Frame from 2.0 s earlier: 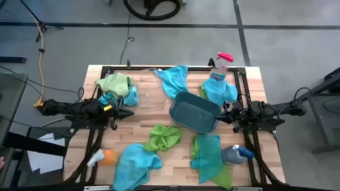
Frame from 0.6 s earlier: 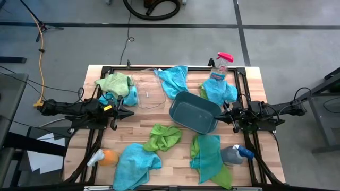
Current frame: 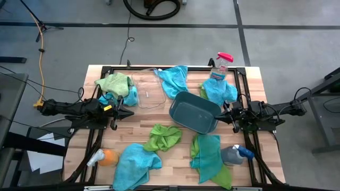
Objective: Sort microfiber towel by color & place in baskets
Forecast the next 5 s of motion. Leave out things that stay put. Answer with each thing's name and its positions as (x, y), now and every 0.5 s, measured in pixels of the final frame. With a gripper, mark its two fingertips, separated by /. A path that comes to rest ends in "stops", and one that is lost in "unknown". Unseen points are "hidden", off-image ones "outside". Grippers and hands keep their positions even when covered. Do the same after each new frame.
blue microfiber towel: (173, 80) (173, 80) (173, 80) (173, 80) (173, 80) (173, 80) (173, 80) (173, 80) (173, 81) (171, 78) (163, 60)
robot's right gripper: (214, 118)/(214, 118) (214, 118)/(214, 118) (214, 118)/(214, 118) (230, 88)/(230, 88) (207, 79)/(207, 79) (176, 70)/(179, 70) (173, 76)/(182, 74) (174, 84)/(183, 82) (175, 86)/(182, 84) (173, 76)/(173, 76) (164, 52)/(164, 52)

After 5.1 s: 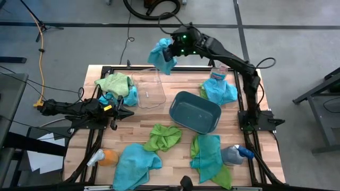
blue microfiber towel: (162, 56) (159, 70) (184, 81) (187, 89) (190, 98) (190, 107) (194, 115) (195, 117) stops
robot's right gripper: (164, 50)/(164, 50) (162, 61)/(162, 61) (188, 75)/(188, 75) (200, 79)/(200, 79) (197, 92)/(197, 92) (192, 104)/(192, 104) (202, 108)/(202, 108) (196, 115)/(196, 115) (191, 117)/(198, 115) (193, 107)/(200, 104) (193, 93)/(198, 86)

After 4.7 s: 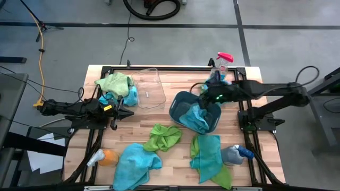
robot's right gripper: (194, 98)/(200, 94) (190, 96)/(194, 90) (171, 121)/(169, 112) (154, 137)/(153, 127) (141, 155)/(138, 143) (145, 168)/(140, 158) (148, 170)/(144, 161) (150, 169)/(145, 162) (148, 167)/(148, 167) (145, 166)/(145, 166) (139, 164)/(139, 164)

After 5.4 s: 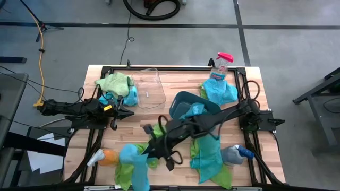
blue microfiber towel: (137, 166) (148, 151) (163, 132) (184, 111) (191, 110) (191, 111) (192, 110) (192, 111) (192, 113) stops
robot's right gripper: (141, 158)/(141, 158) (148, 153)/(148, 153) (168, 123)/(168, 123) (201, 91)/(201, 91) (199, 100)/(199, 100) (207, 94)/(207, 94) (202, 95)/(202, 95) (191, 104)/(191, 104) (192, 110)/(192, 110) (193, 112)/(193, 112) (193, 112)/(195, 113)

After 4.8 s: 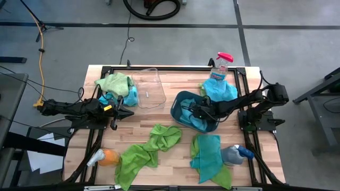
blue microfiber towel: (219, 91) (219, 91) (219, 91) (219, 91) (219, 91) (219, 91) (219, 91) (219, 90) (219, 88) (219, 86) (216, 70)
robot's right gripper: (194, 113)/(195, 113) (191, 113)/(196, 115) (194, 109)/(200, 109) (191, 100)/(198, 99) (209, 95)/(217, 94) (218, 92)/(225, 93) (220, 87)/(227, 89) (218, 89)/(224, 90) (221, 90)/(221, 90) (222, 82)/(222, 82) (222, 57)/(222, 57)

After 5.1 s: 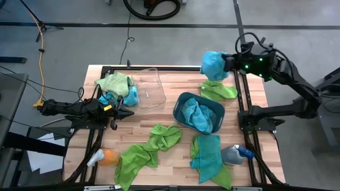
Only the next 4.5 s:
blue microfiber towel: (215, 66) (197, 93) (208, 115) (206, 117) (202, 115) stops
robot's right gripper: (221, 55)/(221, 55) (201, 85)/(201, 85) (213, 104)/(213, 104) (210, 109)/(210, 109) (207, 105)/(207, 105) (205, 115)/(205, 115) (194, 113)/(194, 113) (198, 110)/(198, 110) (198, 114)/(198, 114) (196, 114)/(200, 115)

